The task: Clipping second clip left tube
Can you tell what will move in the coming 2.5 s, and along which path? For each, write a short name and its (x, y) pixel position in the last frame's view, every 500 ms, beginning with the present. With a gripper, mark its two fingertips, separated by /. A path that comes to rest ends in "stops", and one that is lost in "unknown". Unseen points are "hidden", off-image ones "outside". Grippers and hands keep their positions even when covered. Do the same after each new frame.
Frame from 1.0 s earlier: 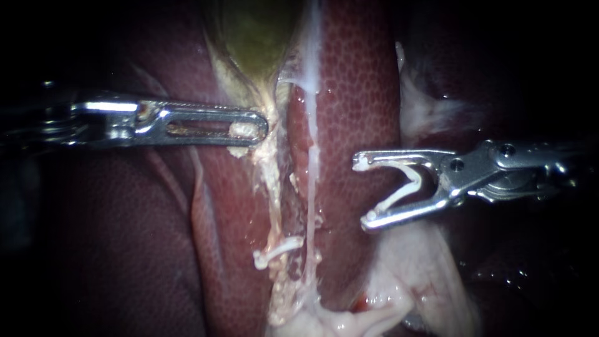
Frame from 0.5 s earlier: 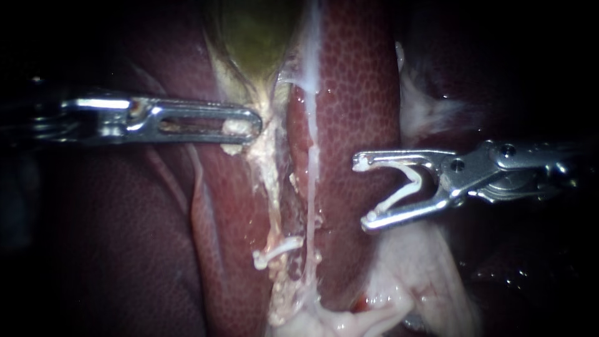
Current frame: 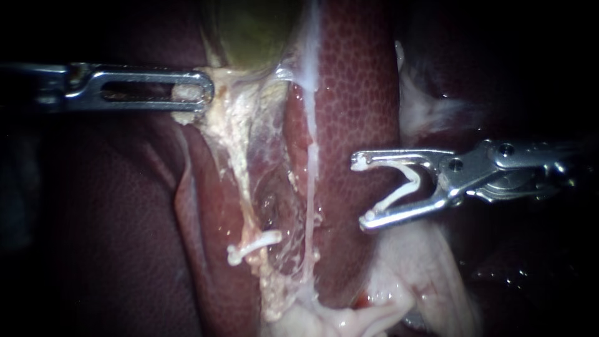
white surgical clip: (393, 185) (380, 187) (332, 198) (285, 210) (268, 227) (251, 243)
closed white surgical clip: (254, 245) (251, 245) (251, 245) (251, 245) (246, 246) (241, 246)
right gripper: (352, 158)/(360, 225) (340, 160)/(347, 227) (296, 174)/(300, 236) (252, 187)/(253, 245) (235, 205)/(239, 261) (218, 222)/(225, 277)

